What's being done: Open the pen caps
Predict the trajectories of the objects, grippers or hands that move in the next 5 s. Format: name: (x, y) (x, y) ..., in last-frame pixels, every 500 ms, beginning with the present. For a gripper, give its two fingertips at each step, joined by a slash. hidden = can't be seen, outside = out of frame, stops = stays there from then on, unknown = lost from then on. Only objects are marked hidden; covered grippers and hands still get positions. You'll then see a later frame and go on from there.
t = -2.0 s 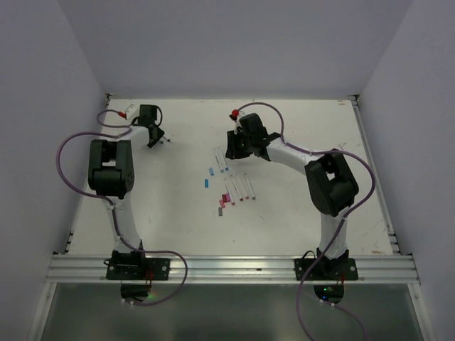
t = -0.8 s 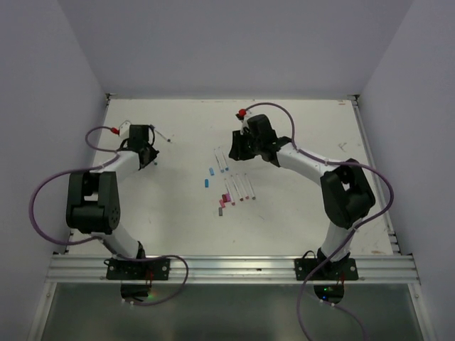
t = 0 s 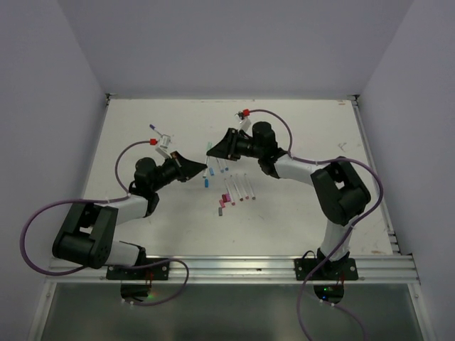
white pen with green tip: (206, 164) (206, 162) (210, 168) (211, 174) (211, 175) (217, 177) (225, 171) (228, 164) (230, 158) stops
light green pen cap: (209, 146) (208, 144) (210, 150) (209, 156) (206, 156) hidden hidden hidden (205, 180) stops
robot's left gripper: (205, 165)/(206, 165) (205, 162)/(205, 162) (201, 157)/(207, 156) (204, 155)/(208, 154) (207, 154)/(208, 154) (199, 150)/(199, 149) (188, 149)/(189, 149) (197, 177)/(198, 177) (197, 179)/(203, 176) (183, 149)/(194, 144) (155, 141)/(165, 133)
robot's right gripper: (207, 153)/(210, 154) (203, 158)/(203, 158) (208, 167)/(209, 167) (207, 172)/(207, 172) (203, 172)/(203, 172) (200, 176)/(201, 176) (223, 168)/(224, 167) (229, 151)/(230, 151) (228, 154)/(230, 154) (225, 154)/(231, 153) (228, 153)/(234, 151)

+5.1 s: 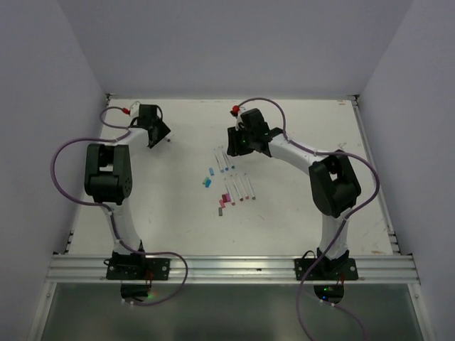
white pen with purple tip: (162, 135) (162, 135) (162, 135) (164, 137) (180, 146) (203, 155) (210, 158) (212, 160) (215, 164) (217, 172) (212, 180)
dark purple pen cap: hidden hidden hidden hidden (178, 131) (203, 138) (211, 140) (213, 141) (215, 145) (215, 154) (210, 161)
robot's left gripper: (155, 141)/(165, 132) (155, 138)/(166, 130) (156, 140)/(164, 134) (161, 140)/(161, 140) (180, 148)/(181, 148) (205, 159)/(205, 159) (210, 159)/(210, 159) (212, 161)/(212, 161) (211, 163)/(215, 162) (209, 156)/(213, 156) (212, 155)/(214, 155)
robot's right gripper: (228, 153)/(235, 151) (229, 157)/(235, 156) (230, 157)/(236, 155) (231, 155)/(238, 154) (226, 163)/(232, 162) (212, 159)/(216, 160) (211, 157)/(214, 158) (210, 155)/(211, 155) (213, 160)/(213, 160) (215, 170)/(215, 170) (209, 176)/(210, 175)

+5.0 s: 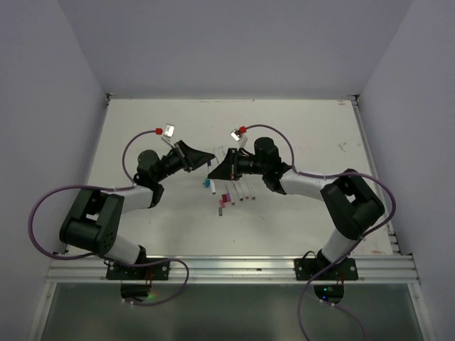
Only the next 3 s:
white pen with purple tip: (212, 180) (207, 177) (205, 181) (235, 158) stops
dark purple pen cap: (209, 162) (203, 155) (196, 146) (197, 158) (199, 176) stops
robot's left gripper: (212, 155)/(214, 155) (212, 154)/(212, 154) (196, 139)/(196, 139) (198, 153)/(199, 153) (202, 171)/(202, 171) (201, 171)/(206, 170) (186, 157)/(204, 152)
robot's right gripper: (209, 176)/(209, 176) (208, 175)/(208, 175) (204, 180)/(205, 180) (233, 152)/(234, 152) (234, 153)/(234, 153) (231, 153)/(235, 152) (233, 156)/(252, 151)

